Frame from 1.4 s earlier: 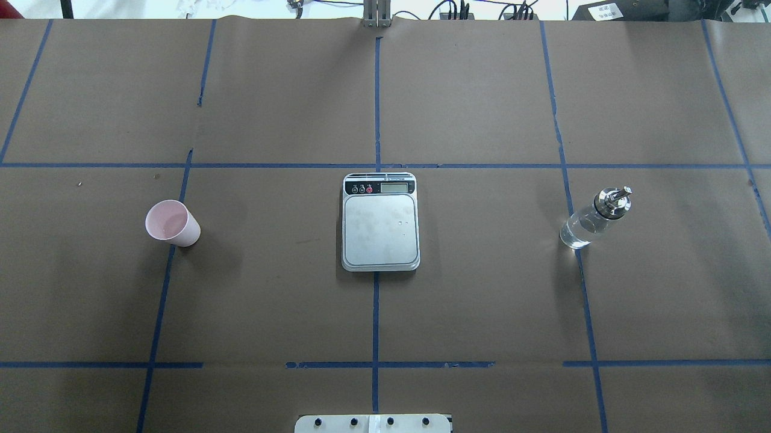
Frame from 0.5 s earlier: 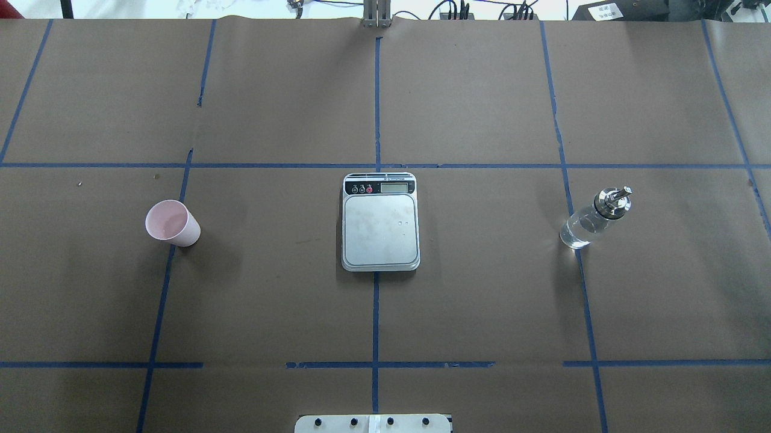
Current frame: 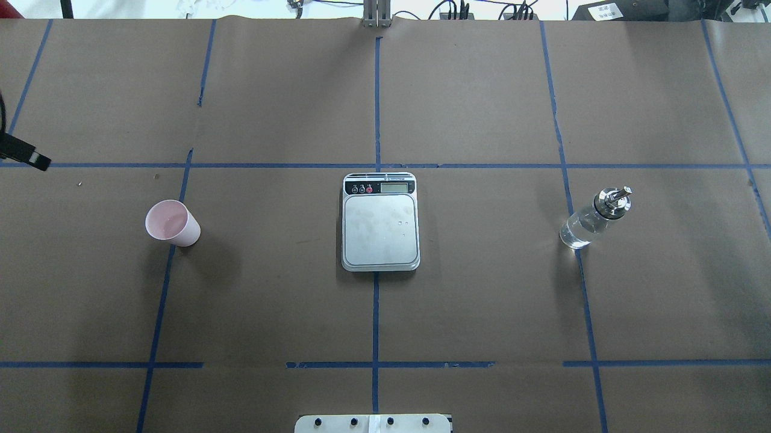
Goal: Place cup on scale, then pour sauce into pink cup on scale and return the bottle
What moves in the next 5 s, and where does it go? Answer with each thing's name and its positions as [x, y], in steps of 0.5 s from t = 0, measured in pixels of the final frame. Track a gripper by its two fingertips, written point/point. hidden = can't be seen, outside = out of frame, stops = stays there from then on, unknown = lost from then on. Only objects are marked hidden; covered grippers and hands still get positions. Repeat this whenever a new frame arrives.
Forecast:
pink plastic cup: [172, 224] [172, 224] [172, 224] [172, 224] [198, 204] [271, 179] [359, 191] [385, 206] [382, 208] stops
robot's left gripper: [12, 155]/[49, 167] [105, 189]/[145, 198] [120, 202]/[159, 212] [137, 215]/[169, 222] [166, 209]/[167, 209] [253, 172]/[255, 171] [342, 195]/[344, 195] [364, 208]/[366, 207] [360, 208]/[362, 208] [358, 209]/[360, 208] [346, 209]/[375, 202]
robot's right gripper: outside outside outside outside outside [768, 143]/outside [767, 141]/outside [765, 141]/outside [758, 141]/outside [757, 145]/outside [750, 148]/outside

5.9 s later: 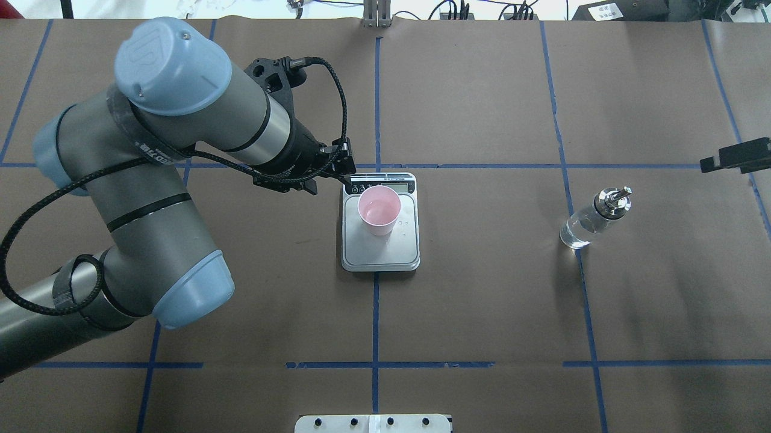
robot's left gripper: [315, 185]/[346, 177] [305, 174]/[337, 165] [268, 158]/[301, 152] [239, 149]/[271, 146] [207, 146]/[238, 149] [200, 145]/[232, 148] stops
robot's right gripper: [678, 186]/[717, 188] [632, 229]/[675, 228] [587, 252]/[634, 251] [576, 244]/[622, 245] [577, 232]/[624, 234] [565, 227]/[612, 229] [567, 228]/[612, 230] [568, 230]/[613, 231] [563, 227]/[608, 227] [567, 220]/[613, 219] [564, 215]/[608, 215]

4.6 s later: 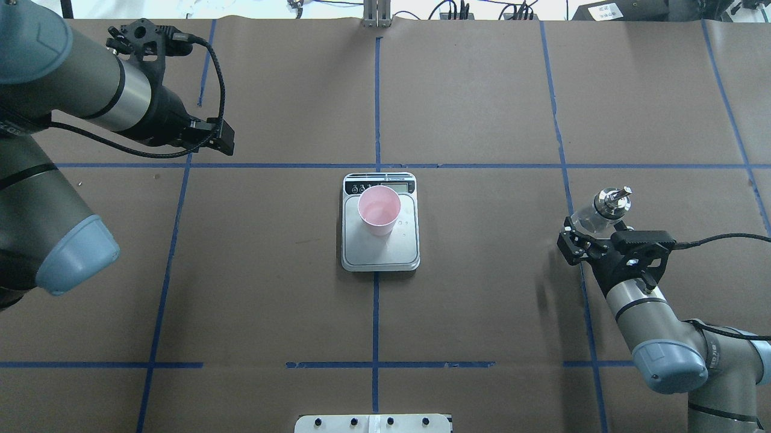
clear glass bottle with metal spout: [594, 219] [594, 219] [591, 214] [580, 202] [536, 186] [490, 172] [478, 172] [471, 173] [465, 174] stops
robot's left gripper: [199, 146]/[231, 149] [198, 147]/[230, 149] [197, 147]/[229, 150] [197, 147]/[229, 150] [193, 144]/[225, 146] [179, 146]/[211, 148] [157, 140]/[190, 145] [124, 128]/[156, 135] [113, 124]/[145, 132] stops
robot's right gripper: [568, 218]/[614, 218] [563, 215]/[607, 215] [565, 211]/[596, 211] [554, 198]/[587, 195] [508, 182]/[543, 174] [483, 178]/[516, 166] [478, 176]/[504, 157] [477, 176]/[495, 152] [475, 174]/[485, 150] [479, 169]/[482, 144] [478, 168]/[474, 144]

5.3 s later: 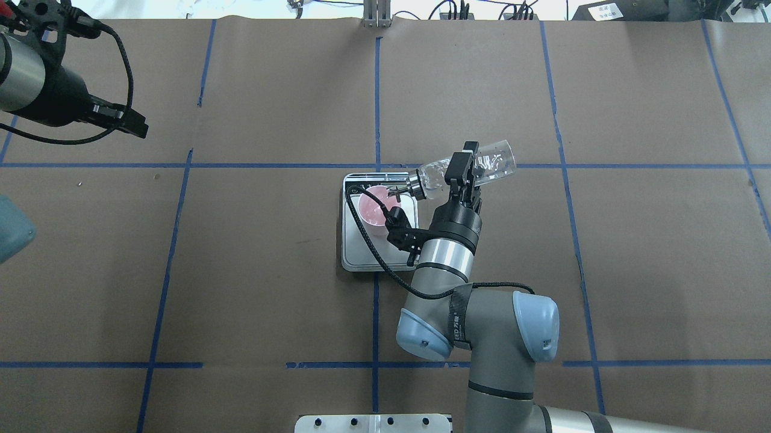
clear glass bottle with metal spout: [459, 170] [460, 167] [462, 161] [467, 164] [473, 168] [501, 177] [531, 186] [558, 195] [571, 201] [575, 207] [575, 211]
robot's right gripper: [477, 166]/[472, 142] [478, 163]/[471, 139] [479, 157]/[473, 132] [482, 159]/[487, 133] [478, 169]/[501, 150] [488, 179]/[521, 167] [513, 185]/[549, 182] [532, 187]/[566, 191] [551, 194]/[585, 199] [552, 199]/[585, 205] [554, 203]/[586, 209]

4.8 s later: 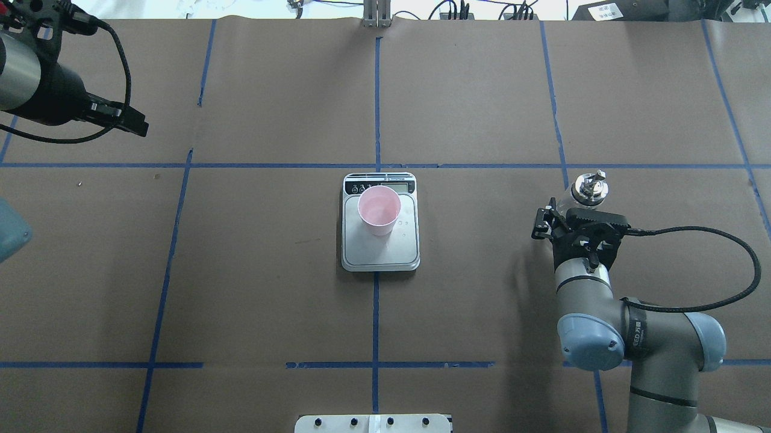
robot's left gripper: [109, 121]/[144, 130] [109, 121]/[144, 130] [109, 121]/[144, 129] [107, 119]/[142, 127] [104, 115]/[139, 123] [105, 116]/[140, 124] [106, 116]/[141, 124] [105, 117]/[140, 126] [106, 118]/[140, 126] [100, 119]/[134, 127] [38, 104]/[69, 113]
robot's right gripper: [553, 201]/[586, 206] [553, 205]/[585, 210] [553, 206]/[585, 212] [547, 207]/[592, 216] [544, 208]/[590, 217] [548, 227]/[595, 234] [568, 243]/[618, 249] [595, 265]/[649, 262] [629, 255]/[682, 242] [679, 215]/[729, 199] [763, 160]/outside

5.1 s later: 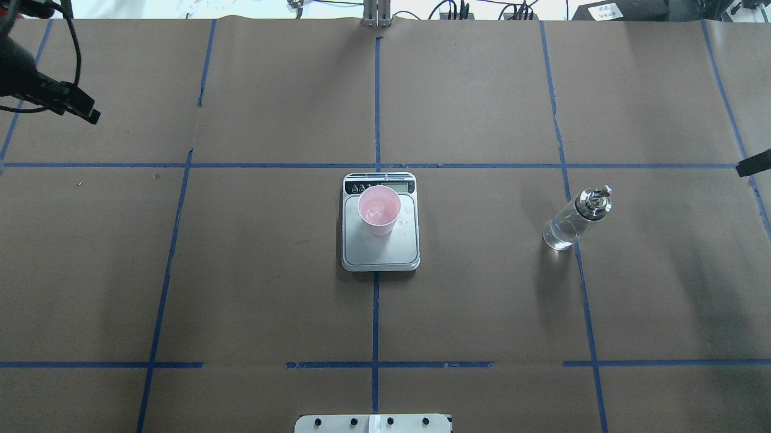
robot's left gripper: [27, 101]/[57, 110] outside outside outside outside outside outside outside outside outside outside
robot's right gripper: [770, 155]/outside outside outside outside outside outside outside outside outside outside outside

